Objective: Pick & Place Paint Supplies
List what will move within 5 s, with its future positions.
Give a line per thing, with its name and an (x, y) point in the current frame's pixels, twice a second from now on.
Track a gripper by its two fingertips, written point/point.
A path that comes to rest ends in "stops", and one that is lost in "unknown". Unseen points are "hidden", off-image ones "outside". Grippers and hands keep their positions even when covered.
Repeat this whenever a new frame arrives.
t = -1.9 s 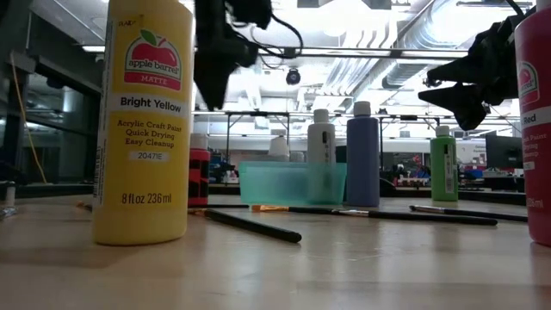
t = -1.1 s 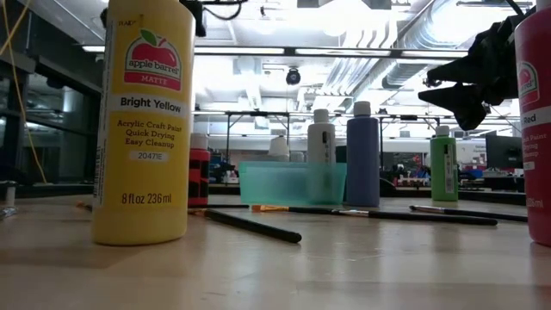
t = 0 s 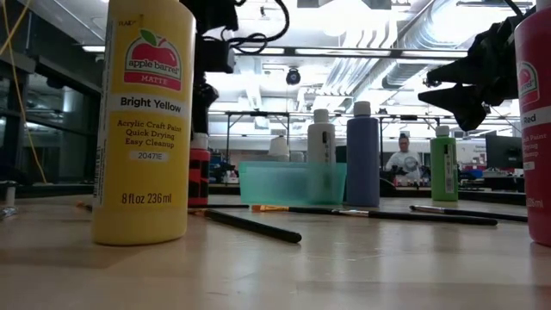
small red paint bottle with black stripes: (198, 171) (198, 171) (198, 171) (199, 171) (199, 170) (205, 161) (233, 118) (260, 135) (277, 159) (281, 171) (282, 176)
robot's left gripper: (210, 133)/(197, 132) (210, 137)/(199, 136) (208, 138)/(200, 137) (210, 136)/(202, 134) (209, 137)/(202, 135) (207, 134)/(202, 132) (235, 84)/(234, 82) (260, 114)/(262, 113) (274, 139)/(279, 140) (278, 145)/(284, 145) (279, 153)/(286, 152)

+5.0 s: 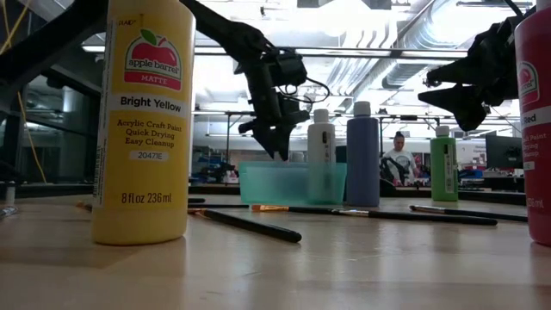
robot's left gripper: (279, 153)/(286, 152) (280, 153)/(288, 152) (278, 154)/(290, 153) (277, 135)/(291, 134) (257, 103)/(266, 101) (230, 74)/(233, 68) (187, 91)/(190, 85) (141, 103)/(140, 95) (128, 90)/(110, 76) (120, 76)/(79, 61) (161, 92)/(120, 81)

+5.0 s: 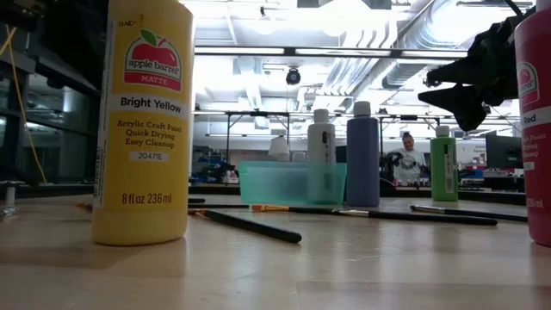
small red paint bottle with black stripes: hidden hidden hidden hidden hidden (234, 120) (248, 141) (261, 162) (268, 176) stops
robot's left gripper: (161, 92)/(120, 81) (170, 114)/(130, 107) (166, 123)/(134, 118) (160, 121)/(142, 118) (207, 79)/(201, 75) (238, 98)/(241, 97) (265, 120)/(269, 119) (264, 142)/(268, 142) (266, 149)/(270, 150) (269, 152)/(273, 153) (267, 153)/(273, 154)

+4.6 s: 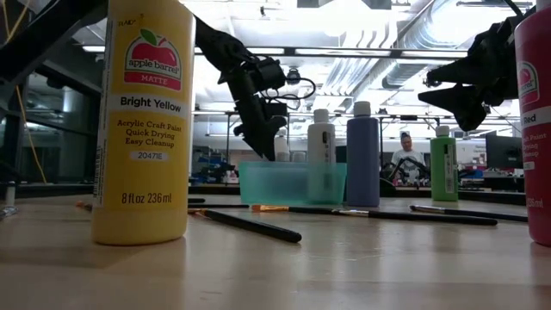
robot's left gripper: (269, 152)/(273, 153) (267, 153)/(274, 154) (267, 139)/(276, 141) (261, 95)/(268, 94) (182, 65)/(179, 57) (81, 43)/(34, 21) outside outside outside outside outside

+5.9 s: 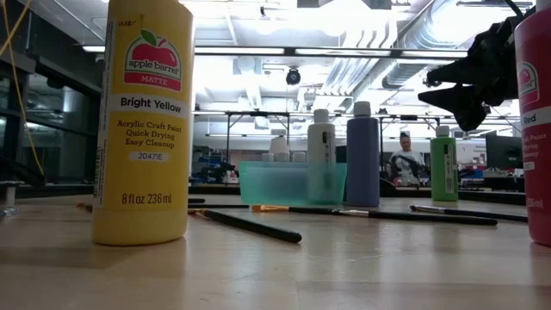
small purple paint bottle: hidden hidden hidden hidden hidden (246, 137) (256, 151) (265, 165) (271, 175) stops
robot's left gripper: outside outside outside (166, 36)/(151, 26) (230, 85)/(229, 82) (249, 115)/(249, 115) (257, 142)/(257, 143) (269, 149)/(270, 150) (268, 151)/(270, 152) (266, 151)/(270, 153) (265, 120)/(269, 120)

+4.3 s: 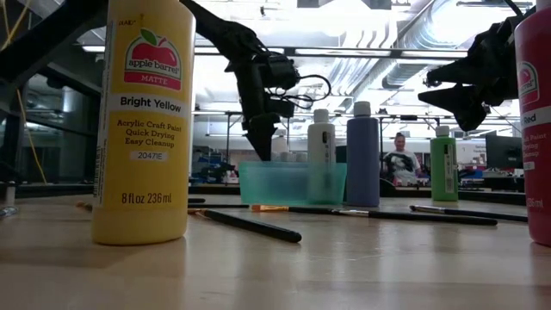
robot's left gripper: (266, 153)/(269, 155) (266, 134)/(270, 135) (254, 105)/(258, 103) (229, 97)/(232, 93) (203, 98)/(204, 93) (158, 83)/(166, 80) (118, 93)/(132, 92) (118, 109)/(132, 111) (123, 110)/(137, 111) (124, 113)/(132, 113) (132, 106)/(139, 106)

